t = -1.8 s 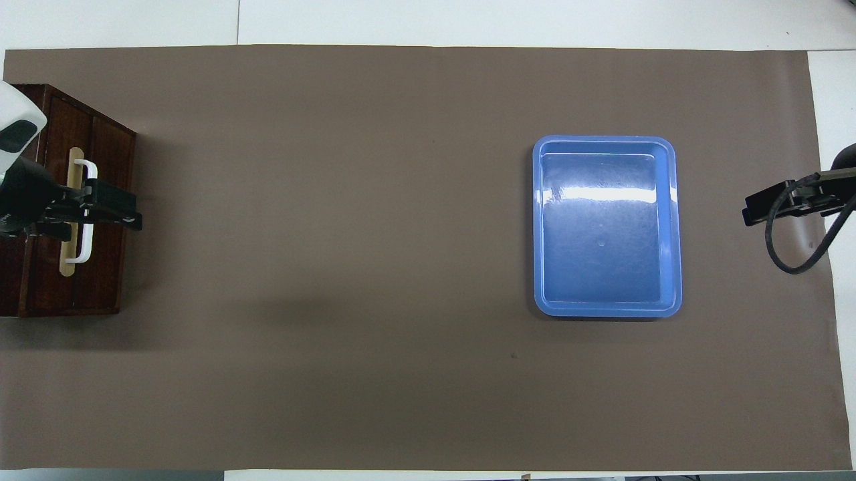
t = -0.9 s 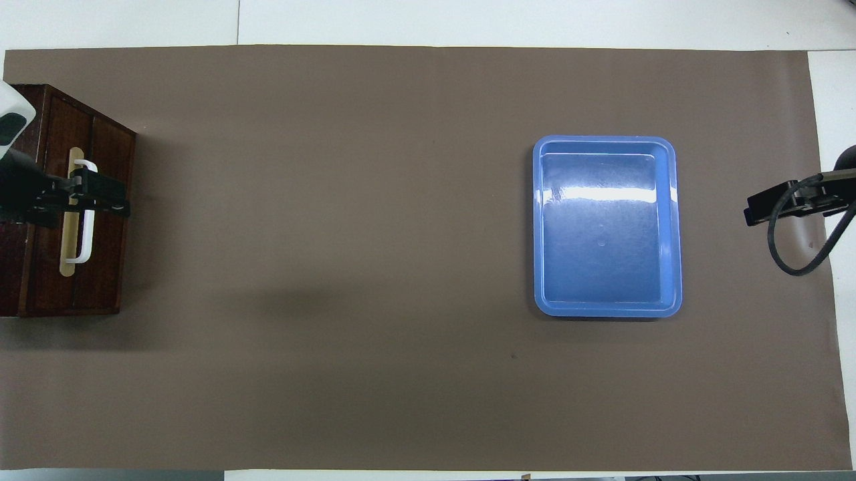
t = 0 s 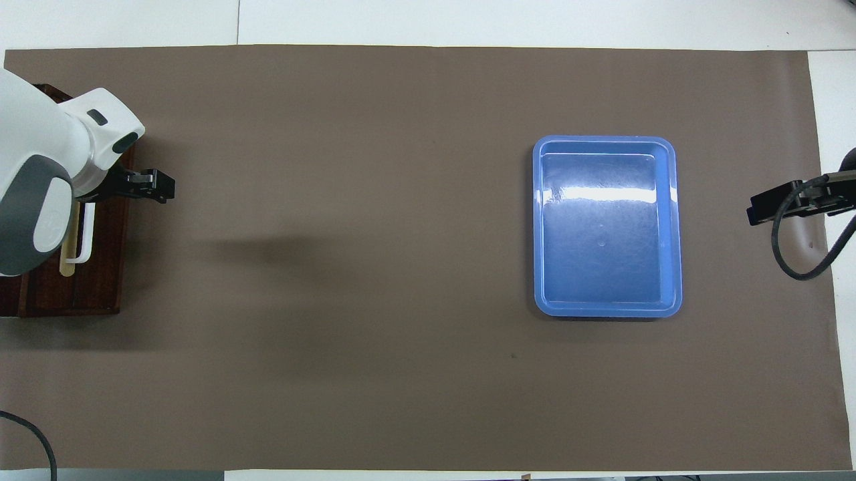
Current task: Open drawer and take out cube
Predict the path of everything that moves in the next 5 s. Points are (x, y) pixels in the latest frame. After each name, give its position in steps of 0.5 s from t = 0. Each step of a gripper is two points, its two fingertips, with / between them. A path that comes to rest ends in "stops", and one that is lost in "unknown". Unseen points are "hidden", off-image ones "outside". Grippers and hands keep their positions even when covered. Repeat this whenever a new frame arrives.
wooden drawer with white handle: (80, 208) (80, 208) (83, 208) (99, 206) (110, 204) stops
yellow cube: hidden hidden hidden hidden hidden (110, 196) (110, 196) (109, 196) (101, 190) (131, 179) (259, 183)
robot's left gripper: (157, 193)/(95, 190) (144, 198)/(82, 191) (158, 198)/(98, 189) (250, 197)/(195, 193) (247, 179)/(191, 183) (148, 142)/(86, 154) (134, 176)/(75, 177) (137, 191)/(83, 192) (120, 185)/(86, 187) (191, 162)/(159, 182) (294, 164)/(284, 198)
robot's right gripper: (830, 206)/(756, 215) (833, 205)/(759, 214) (827, 197)/(754, 206) (826, 194)/(753, 204) (819, 197)/(747, 201) (818, 200)/(747, 201) (817, 203)/(746, 204) (806, 210)/(736, 206) (673, 231)/(621, 196) (531, 221)/(504, 170) (483, 231)/(469, 176)

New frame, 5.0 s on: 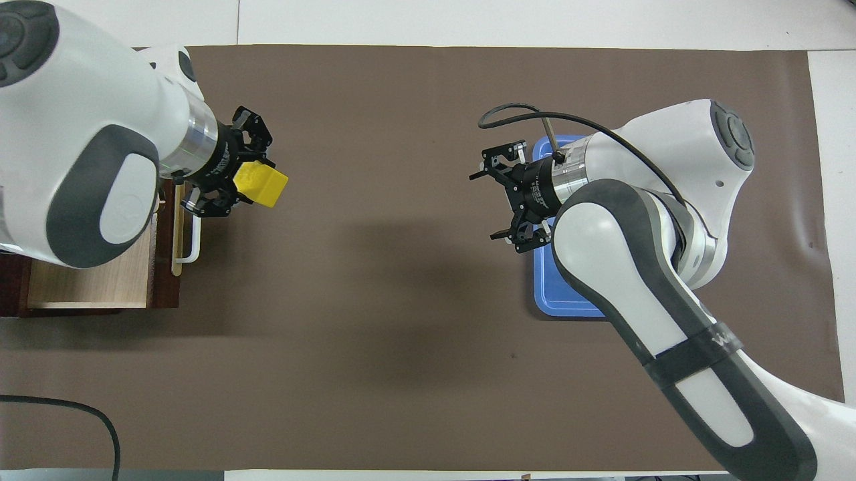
wooden drawer with white handle: (110, 204) (110, 204) (110, 204) (110, 204) (110, 204) (110, 204) (110, 204) (110, 204) (110, 204) (99, 204) (84, 205)
yellow cube: (259, 183) (350, 202) (399, 214) (406, 220) (407, 223) (407, 222) (407, 218) (440, 195) (532, 170) (601, 186) (605, 218)
robot's left gripper: (294, 164)/(284, 198) (365, 194)/(369, 227) (393, 193)/(398, 226) (400, 206)/(403, 238) (400, 206)/(403, 239) (399, 205)/(402, 237) (398, 203)/(401, 237) (349, 180)/(349, 238) (220, 157)/(227, 212) (163, 159)/(168, 213) (80, 157)/(83, 211)
robot's right gripper: (483, 231)/(469, 176) (456, 242)/(451, 186) (434, 250)/(430, 197) (415, 250)/(409, 195) (414, 249)/(409, 195) (403, 241)/(400, 210) (402, 239)/(399, 208) (409, 228)/(406, 196) (543, 176)/(545, 144) (588, 206)/(589, 177) (599, 237)/(598, 210)

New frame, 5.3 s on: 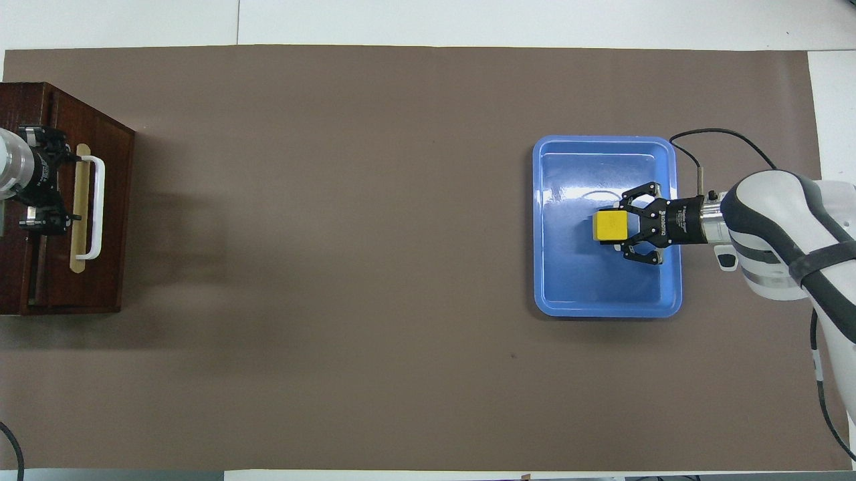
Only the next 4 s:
robot's left gripper: (72, 157)/(74, 212) (68, 158)/(67, 213) (65, 159)/(62, 214) (114, 151)/(98, 206) (150, 196)/(88, 227) (165, 225)/(96, 242) (172, 228)/(104, 240) stops
robot's right gripper: (601, 240)/(600, 213) (599, 247)/(597, 220) (602, 254)/(600, 213) (601, 255)/(598, 209) (645, 226)/(631, 172) (764, 204)/(702, 182) (802, 193)/(735, 205) (826, 208)/(754, 217) (833, 223)/(759, 230)

